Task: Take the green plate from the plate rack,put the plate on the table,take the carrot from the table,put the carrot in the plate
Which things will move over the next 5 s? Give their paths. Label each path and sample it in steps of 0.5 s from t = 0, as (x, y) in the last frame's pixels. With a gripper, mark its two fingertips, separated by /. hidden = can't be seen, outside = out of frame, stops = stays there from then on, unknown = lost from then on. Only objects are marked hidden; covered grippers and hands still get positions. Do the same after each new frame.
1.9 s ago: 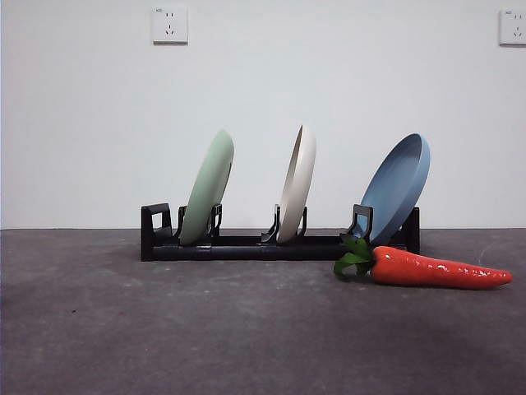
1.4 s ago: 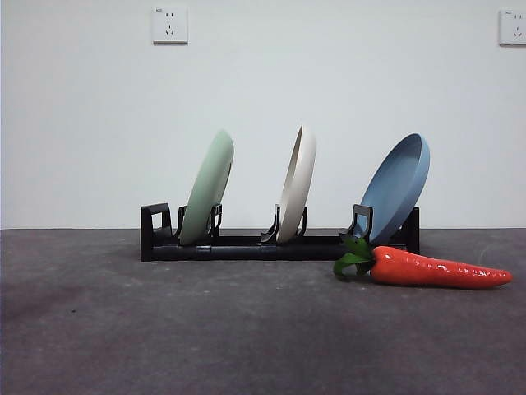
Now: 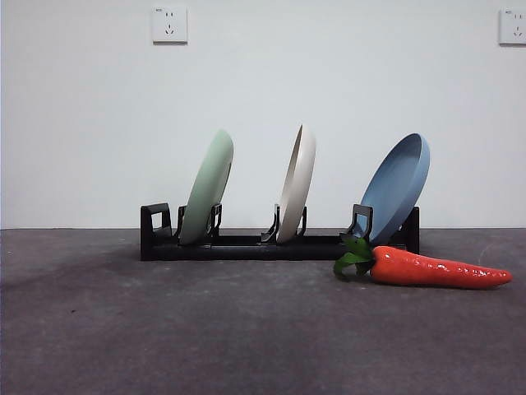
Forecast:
green plate: (206, 187) (206, 187) (206, 187) (206, 187) (205, 162) (190, 81) (187, 76) (229, 225) (242, 299) stops
left gripper: outside outside (202, 159)/(240, 149) (214, 160)/(231, 160) (217, 128)/(226, 131) (215, 79)/(225, 83) outside (231, 235)/(228, 264) (235, 311)/(217, 371) (259, 166)/(263, 175) outside
right gripper: outside outside outside outside outside outside outside outside outside (445, 59)/(504, 107) (397, 212)/(443, 213)

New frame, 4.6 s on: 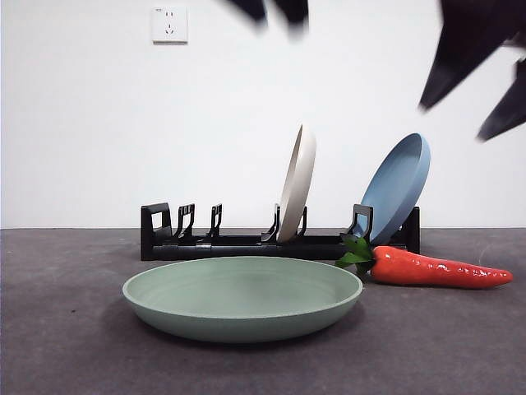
orange carrot with green leaves: (422, 267) (422, 267) (420, 269) (403, 247) (251, 226) (255, 283) (249, 287) stops
right gripper: (422, 109)/(479, 139) (390, 242)/(433, 234) (391, 283)/(415, 267) (372, 260)/(394, 247) (214, 240)/(251, 230) (221, 293)/(258, 281) (237, 133)/(316, 164) outside outside outside outside

